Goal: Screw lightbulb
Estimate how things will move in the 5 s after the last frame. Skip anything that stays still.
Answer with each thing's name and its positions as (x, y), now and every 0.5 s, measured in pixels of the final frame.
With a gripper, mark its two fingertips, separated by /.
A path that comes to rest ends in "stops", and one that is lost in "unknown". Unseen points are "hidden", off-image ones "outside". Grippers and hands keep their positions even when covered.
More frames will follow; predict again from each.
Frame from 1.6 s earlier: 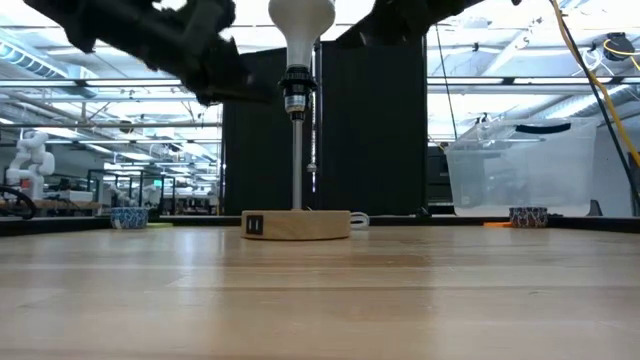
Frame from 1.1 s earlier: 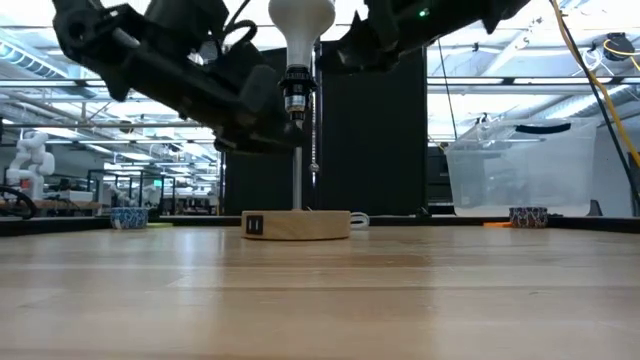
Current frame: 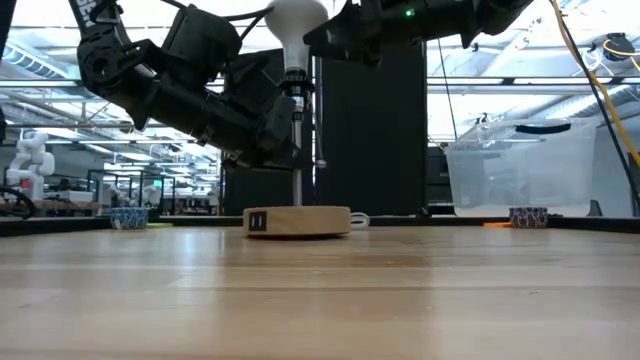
white lightbulb: (296, 27) (295, 28) (296, 29) (299, 26) (304, 19) (304, 15) (301, 13) stops
robot's left gripper: (307, 171)/(309, 170) (306, 172)/(309, 171) (305, 172)/(308, 171) (304, 172)/(306, 171) (307, 172)/(310, 171) (313, 160)/(326, 149) (295, 133)/(306, 120) (253, 65)/(258, 51) outside outside (263, 7)/(263, 7)
robot's right gripper: (304, 41)/(310, 52) (289, 48)/(297, 59) (290, 53)/(299, 61) (288, 48)/(302, 56) (310, 44)/(322, 49) (349, 39)/(353, 39) (366, 54)/(367, 51) (363, 44)/(360, 45) (350, 12)/(350, 12) outside outside

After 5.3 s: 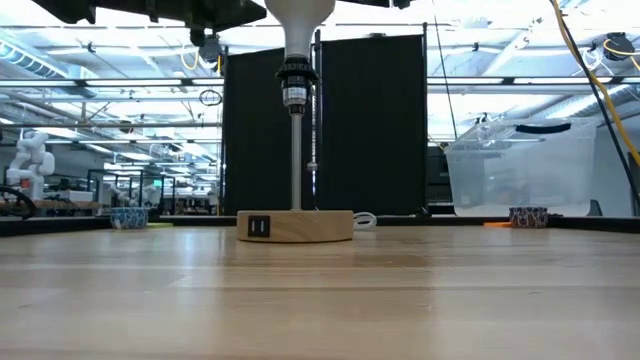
robot's left gripper: (264, 18)/(264, 18) outside outside (268, 3)/(268, 3) (268, 12)/(268, 12) (268, 22)/(268, 22) (268, 21)/(268, 21) (251, 13)/(251, 13) (239, 37)/(239, 37) (227, 83)/(227, 83) (245, 113)/(245, 113)
robot's right gripper: outside outside outside (320, 2)/(320, 2) outside outside outside outside outside (383, 46)/(383, 46) (368, 65)/(368, 65)

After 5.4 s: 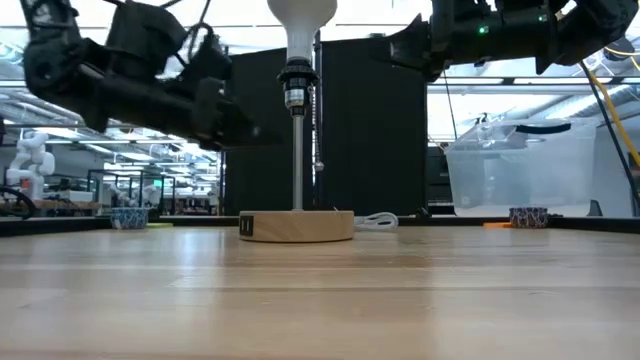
table lamp with wooden base: (297, 165) (303, 165) (310, 164) stops
white lightbulb: (301, 14) (307, 12) (314, 9) (315, 9) (315, 9) (315, 9) (315, 15) stops
robot's left gripper: (282, 147)/(283, 147) (304, 152)/(305, 150) (309, 145)/(311, 140) (310, 144)/(312, 140) (314, 136)/(317, 131) (315, 139)/(318, 135) (315, 141)/(316, 140) (316, 139)/(317, 136) (318, 144)/(324, 136) (325, 132)/(331, 122) (326, 128)/(330, 123)

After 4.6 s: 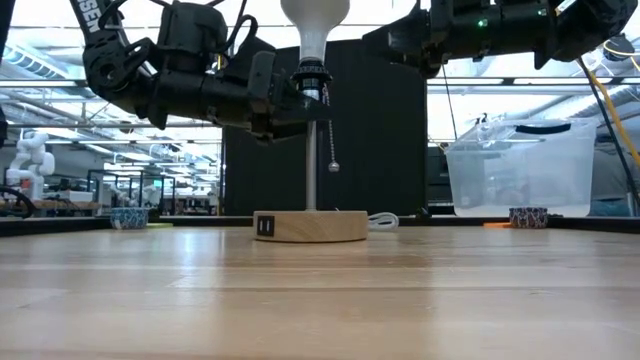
white lightbulb: (314, 15) (314, 17) (313, 21) (311, 24) (310, 26) (310, 27) (310, 27) (309, 27) (308, 27) (306, 24) (305, 17)
robot's left gripper: (326, 129)/(332, 119) (327, 128)/(329, 125) (324, 132)/(327, 129) (322, 135)/(325, 133) (322, 137)/(324, 134) (319, 138)/(323, 136) (319, 139)/(322, 137) (319, 139)/(322, 137) (319, 139)/(322, 137) (321, 139)/(324, 137) (326, 135)/(328, 133)
robot's right gripper: (362, 41)/(365, 49) (358, 41)/(361, 50) (344, 27)/(347, 38) (320, 43)/(325, 52) (318, 44)/(329, 59) (317, 38)/(331, 58) (315, 36)/(329, 54) (312, 32)/(327, 51) (288, 37)/(305, 53) (290, 41)/(299, 52) (288, 35)/(292, 47)

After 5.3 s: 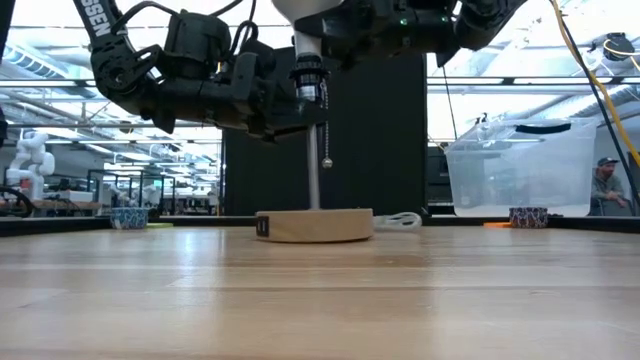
white lightbulb: (306, 9) (314, 5) (314, 6) (315, 15) (312, 23) (311, 25) (306, 29) (304, 30) (305, 27) (310, 21) (313, 15)
robot's left gripper: (328, 130)/(328, 127) (328, 130)/(327, 127) (327, 133)/(327, 129) (325, 139)/(327, 137) (321, 143)/(323, 141) (319, 144)/(322, 142) (316, 145)/(320, 143) (318, 145)/(321, 143) (319, 145)/(322, 142) (323, 146)/(325, 143) (324, 141)/(324, 137)
robot's right gripper: (295, 27)/(292, 40) (309, 9)/(300, 28) (357, 4)/(343, 23) (356, 38)/(353, 51) (340, 36)/(346, 54) (317, 42)/(332, 60) (287, 35)/(307, 52) (282, 35)/(299, 53) (284, 44)/(293, 53) (294, 42)/(297, 51) (297, 27)/(295, 40)

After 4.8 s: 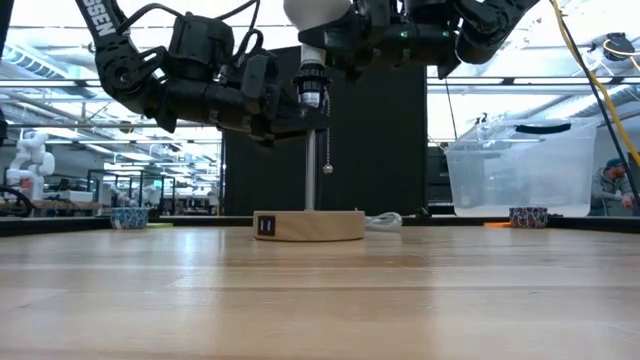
robot's right gripper: (299, 35)/(297, 47) (290, 18)/(290, 36) (298, 19)/(299, 40) (304, 51)/(306, 67) (374, 59)/(372, 73) (347, 44)/(357, 56) (307, 30)/(325, 47) (301, 37)/(318, 54) (301, 41)/(305, 51) (306, 40)/(306, 52) (301, 17)/(299, 40)

